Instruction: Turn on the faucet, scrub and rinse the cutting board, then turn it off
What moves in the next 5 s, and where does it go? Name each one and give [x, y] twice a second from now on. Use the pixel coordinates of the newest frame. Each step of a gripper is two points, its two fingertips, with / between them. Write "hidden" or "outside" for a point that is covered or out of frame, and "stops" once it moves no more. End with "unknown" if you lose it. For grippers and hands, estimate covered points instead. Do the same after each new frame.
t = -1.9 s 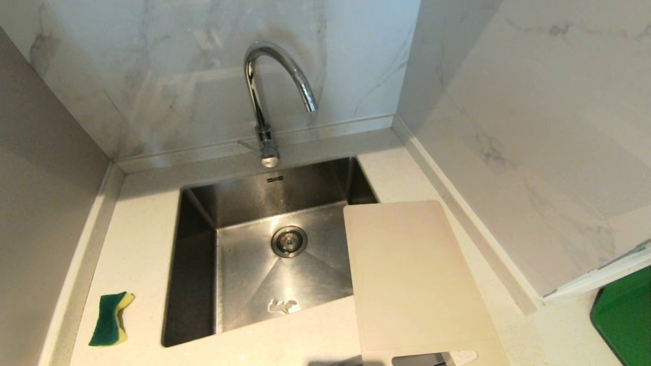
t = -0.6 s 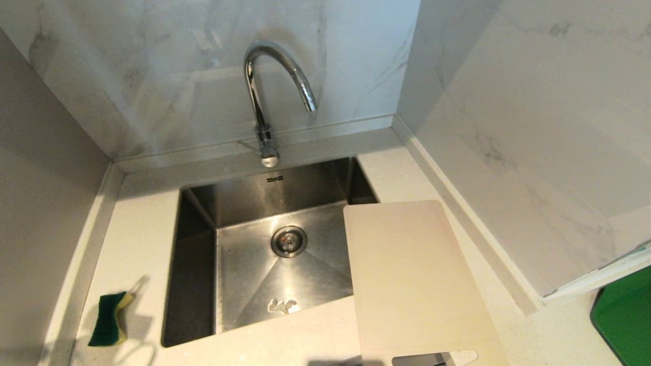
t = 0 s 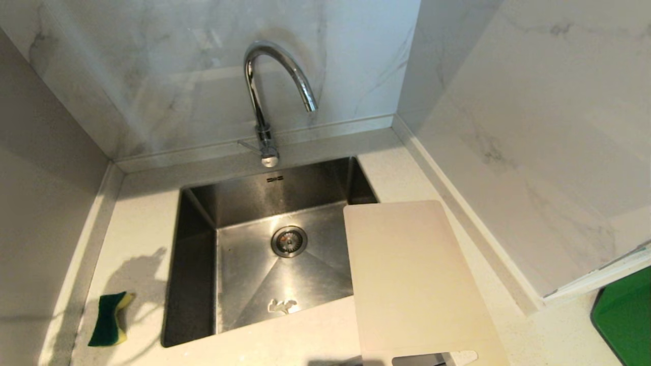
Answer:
robot's left gripper: outside [62, 105]/[63, 105] [136, 107]/[137, 107] [183, 118]/[184, 118] [210, 126]/[211, 126] [222, 135]/[223, 134] [224, 141]/[229, 138] [218, 148]/[244, 130] [213, 159]/[244, 134] [214, 157]/[246, 132] [214, 162]/[248, 138]

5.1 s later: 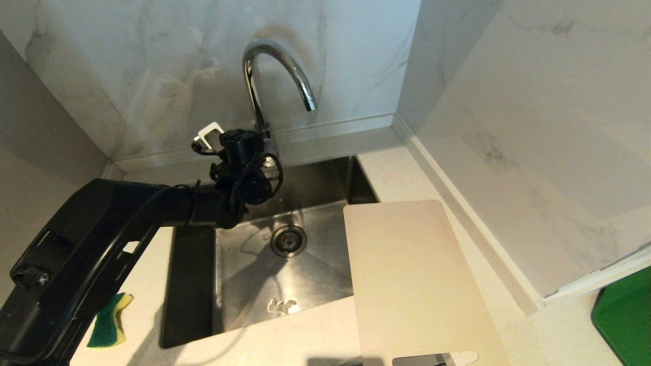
robot's left gripper: [215, 163]/[249, 139] [214, 167]/[247, 143] [217, 170]/[247, 143] [220, 166]/[247, 137] [215, 163]/[242, 132] [214, 166]/[240, 135] [220, 177]/[242, 144] [228, 181]/[247, 146] [232, 185]/[250, 150] [235, 188]/[254, 153] [239, 190]/[257, 154]

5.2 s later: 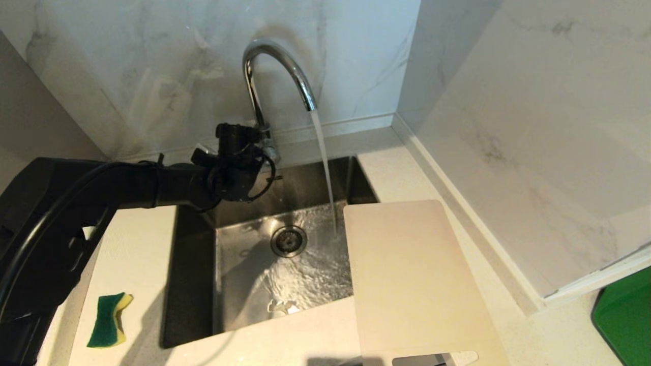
robot's left gripper: [239, 188]/[258, 152] [232, 168]/[251, 130] [216, 157]/[247, 121] [190, 168]/[225, 148] [174, 208]/[176, 207] [144, 272]/[145, 271] [118, 296]/[119, 296] [90, 296]/[92, 296] [87, 305]/[88, 305] [90, 314]/[91, 314] [84, 320]/[115, 312]

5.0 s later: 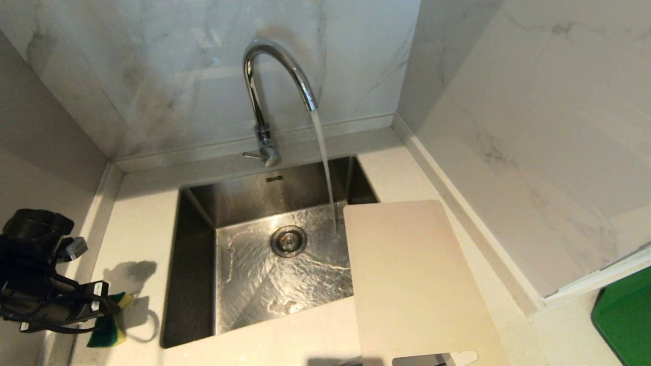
green and yellow sponge: [110, 319] [110, 319] [110, 319] [110, 319] [111, 318] [114, 300] [97, 282] [91, 276] [91, 280] [86, 284] [89, 271]
robot's left gripper: [84, 320]/[115, 312] [79, 322]/[125, 305] [85, 329]/[134, 307] [93, 327]/[123, 312] [113, 316]/[114, 315] [117, 299]/[117, 298] [102, 275]/[103, 275] [90, 272]/[91, 272] [94, 277]/[95, 277] [92, 281]/[93, 281] [93, 268]/[94, 268]

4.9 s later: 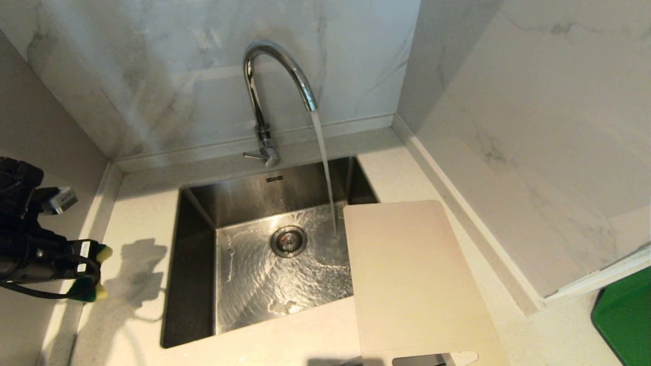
green and yellow sponge: [90, 272] [76, 250] [47, 213] [29, 191] hidden hidden hidden hidden hidden hidden hidden
robot's left gripper: [93, 270]/[94, 270] [86, 250]/[87, 250] [54, 208]/[55, 208] [20, 177]/[21, 177] outside outside outside outside outside outside outside

